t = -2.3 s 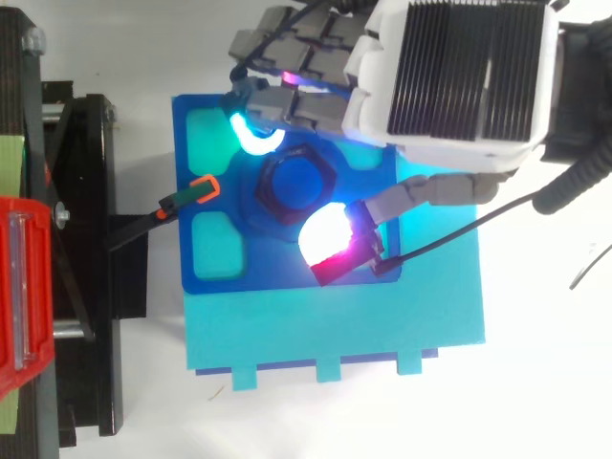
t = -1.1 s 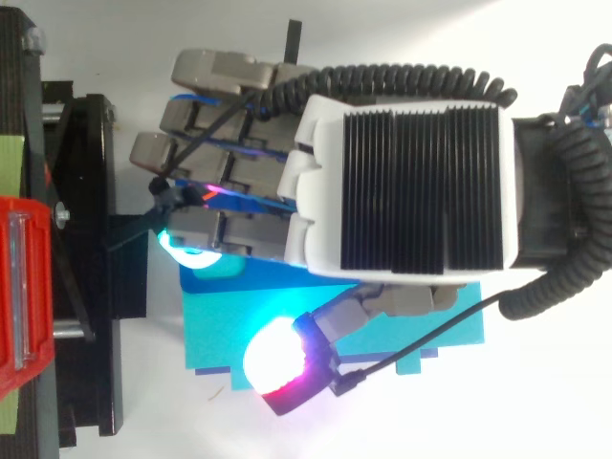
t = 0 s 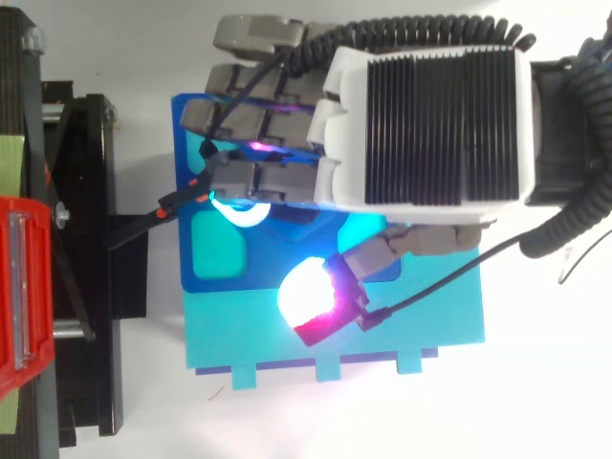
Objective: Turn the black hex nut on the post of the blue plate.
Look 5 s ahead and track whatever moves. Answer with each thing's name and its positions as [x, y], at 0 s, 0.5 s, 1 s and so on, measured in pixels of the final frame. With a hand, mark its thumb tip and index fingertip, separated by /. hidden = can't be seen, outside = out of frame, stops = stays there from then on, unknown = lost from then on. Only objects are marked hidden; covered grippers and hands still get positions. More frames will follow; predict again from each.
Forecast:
five-fingered robot hand: [295, 308]/[234, 209] [319, 235]/[256, 141] [329, 221]/[281, 130] [287, 310]/[220, 204] [275, 365]/[203, 256] [288, 346]/[221, 242] [302, 291]/[234, 193] [326, 225]/[260, 134] [330, 213]/[258, 121] [321, 242]/[251, 148] [312, 271]/[243, 175]

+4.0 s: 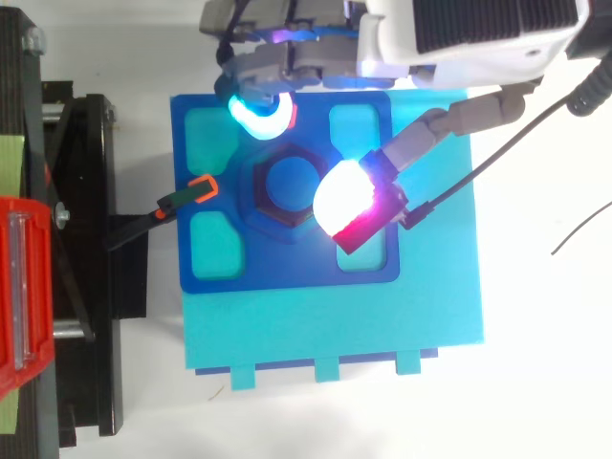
five-fingered robot hand: [330, 213]/[258, 121] [321, 242]/[251, 148] [312, 271]/[243, 175] [303, 299]/[235, 202] [307, 275]/[234, 184] [321, 246]/[246, 155] [313, 266]/[237, 169] [287, 321]/[208, 215] [281, 332]/[206, 226] [288, 314]/[222, 213] [287, 314]/[222, 215]

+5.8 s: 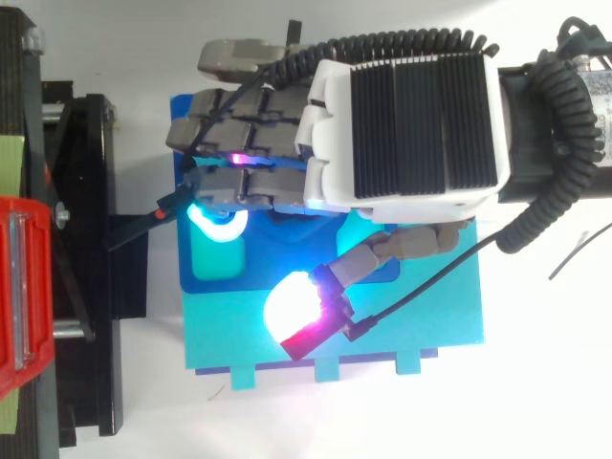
five-fingered robot hand: [280, 321]/[214, 224] [293, 284]/[226, 191] [305, 247]/[239, 158] [299, 258]/[227, 166] [271, 307]/[191, 208] [274, 331]/[194, 236] [312, 315]/[221, 231] [321, 281]/[230, 197] [331, 247]/[238, 164] [327, 238]/[230, 155] [314, 246]/[211, 162]

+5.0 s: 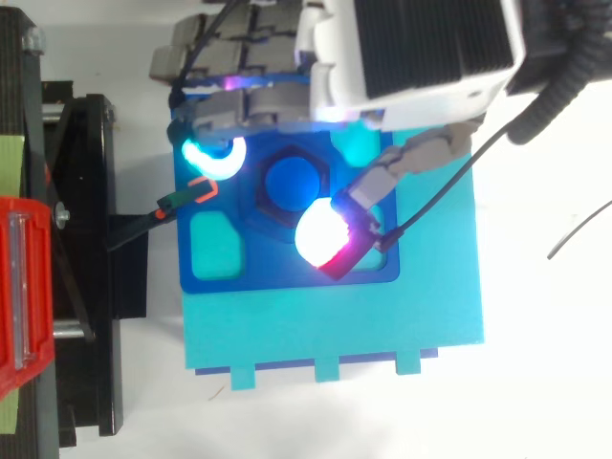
five-fingered robot hand: [314, 246]/[211, 162] [303, 278]/[200, 206] [306, 282]/[210, 214] [308, 272]/[218, 209] [310, 257]/[221, 204] [313, 252]/[221, 202] [330, 260]/[226, 199] [351, 271]/[232, 197] [451, 259]/[322, 153] [581, 270]/[442, 129] [605, 284]/[465, 135]

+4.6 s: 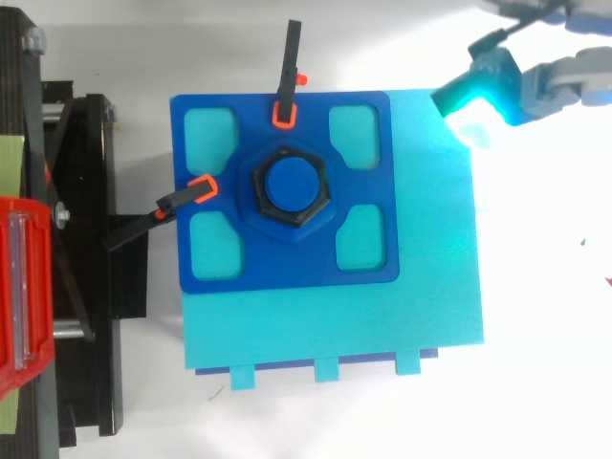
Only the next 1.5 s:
five-fingered robot hand: [607, 273]/[466, 124] [604, 287]/[465, 138] [601, 301]/[464, 151] [598, 316]/[463, 164]

